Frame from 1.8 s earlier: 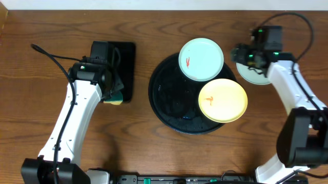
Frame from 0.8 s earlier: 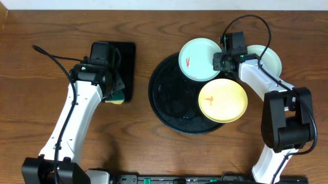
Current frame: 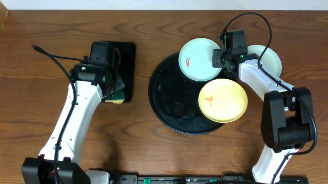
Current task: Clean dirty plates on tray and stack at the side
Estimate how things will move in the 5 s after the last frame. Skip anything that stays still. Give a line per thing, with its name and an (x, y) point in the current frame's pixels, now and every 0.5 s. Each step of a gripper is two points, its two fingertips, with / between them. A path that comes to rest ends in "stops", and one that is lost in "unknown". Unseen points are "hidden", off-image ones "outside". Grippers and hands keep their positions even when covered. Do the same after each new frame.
mint green plate: (201, 59) (199, 60) (191, 66) (176, 81) (178, 85) stops
green and yellow sponge: (114, 91) (115, 91) (119, 88) (139, 85) (165, 76) (182, 80) (177, 86) (164, 75) (166, 74) (170, 81) (171, 83)
robot's left gripper: (108, 88)/(109, 87) (108, 87)/(109, 87) (112, 85)/(114, 84) (135, 82)/(136, 82) (162, 74)/(163, 74) (179, 79)/(180, 78) (171, 86)/(172, 86) (153, 81)/(154, 81) (162, 68)/(163, 68) (166, 82)/(167, 82) (158, 84)/(159, 84)
robot's right gripper: (215, 56)/(226, 56) (218, 58)/(221, 58) (212, 65)/(212, 65) (197, 78)/(197, 78) (200, 82)/(200, 82) stops

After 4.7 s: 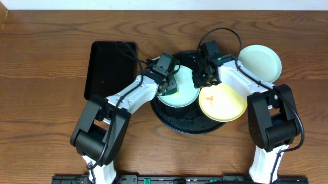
green and yellow sponge: (169, 84) (173, 82) (176, 79) (173, 84) (167, 86) (168, 82) (174, 78) (176, 84) (176, 89) (172, 94) (171, 95)
robot's left gripper: (162, 84)/(163, 84) (155, 82)/(156, 82) (164, 68)/(165, 68) (171, 86)/(172, 85) (158, 87)/(159, 86) (149, 73)/(150, 72) (170, 77)/(171, 76) (171, 85)/(172, 85) (171, 88)/(172, 87) (167, 96)/(168, 95) (155, 93)/(156, 92)

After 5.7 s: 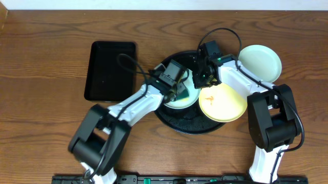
mint green plate: (179, 88) (181, 82) (183, 77) (186, 65) (190, 50) (209, 43) (252, 49) (267, 54) (263, 58) (259, 63) (258, 64)
green and yellow sponge: (179, 89) (157, 85) (134, 81) (121, 83) (116, 87) (113, 90) stops
robot's left gripper: (174, 89)/(175, 88) (157, 94)/(158, 94) (127, 78)/(128, 77) (105, 85)/(107, 84) (104, 86)/(105, 85) stops
robot's right gripper: (199, 83)/(199, 83) (199, 83)/(199, 83) (200, 80)/(200, 80) (213, 41)/(213, 41) (203, 29)/(203, 29) (207, 27)/(207, 27) (276, 44)/(276, 44) (279, 68)/(284, 71) (277, 58)/(295, 72) (243, 89)/(267, 99) (242, 104)/(252, 109)

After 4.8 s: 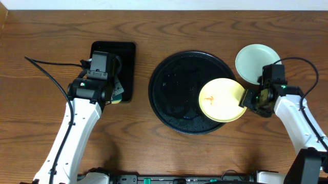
yellow plate: (223, 100) (223, 100) (223, 100) (220, 101) (214, 99) (197, 87) (191, 89) stops
green and yellow sponge: (113, 91) (113, 91) (113, 91) (113, 91) (114, 90) (125, 87) (149, 80) (181, 83) (189, 90) (179, 85) (180, 81)
robot's left gripper: (104, 88)/(105, 87) (104, 88)/(105, 87) (104, 88)/(105, 87) (104, 88)/(105, 87) (104, 88)/(105, 87) (119, 84)/(120, 83) (144, 78)/(146, 77) (188, 82)/(189, 82) (184, 93)/(186, 93) (167, 82)/(169, 82) (181, 72)/(182, 71)
robot's right gripper: (242, 102)/(255, 108) (240, 104)/(251, 110) (228, 103)/(251, 113) (235, 110)/(246, 114) (237, 107)/(237, 107) (217, 88)/(217, 88) (213, 91)/(213, 91) stops

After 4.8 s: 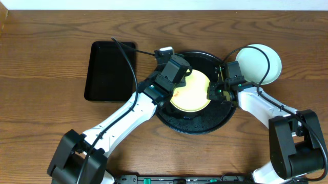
yellow plate: (190, 90) (190, 90) (190, 91) (190, 91) (190, 91) (190, 92) (194, 83) (200, 54) (200, 45) (200, 45) (205, 49)
green and yellow sponge: (177, 78) (184, 85) (185, 83) (185, 81) (183, 83) (174, 89) (151, 79) (117, 79) (112, 83) (114, 82) (118, 75)
robot's left gripper: (170, 69)/(171, 69) (181, 84)/(182, 83) (168, 86)/(169, 86) (165, 68)/(167, 68) (185, 89)/(186, 88) (165, 89)/(166, 89) (129, 69)/(131, 68) (99, 77)/(101, 76) (105, 81)/(106, 80) (106, 80)/(108, 80) (110, 70)/(112, 69)
robot's right gripper: (212, 92)/(212, 92) (212, 92)/(212, 92) (211, 92)/(211, 92) (212, 92)/(212, 92) (212, 92)/(212, 92) (211, 92)/(211, 92) (217, 80)/(217, 80) (223, 47)/(223, 47) (209, 33)/(209, 33) (208, 35)/(208, 35) (216, 39)/(216, 39)

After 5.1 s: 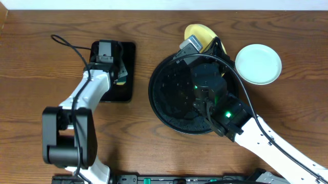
yellow plate: (206, 50) (205, 50) (202, 54) (214, 54) (259, 54) (268, 60) (260, 63) stops
green and yellow sponge: (118, 73) (112, 73) stops
robot's left gripper: (111, 71)/(113, 71) (94, 70)/(112, 63) (83, 64)/(103, 54) stops
robot's right gripper: (217, 39)/(217, 39) (217, 40)/(217, 40) (215, 45)/(215, 45) (232, 46)/(232, 46) (288, 56)/(288, 56) (292, 69)/(292, 69) (268, 59)/(284, 73) (274, 68)/(295, 85) (234, 96)/(252, 108) (233, 101)/(250, 114) (232, 99)/(253, 103)

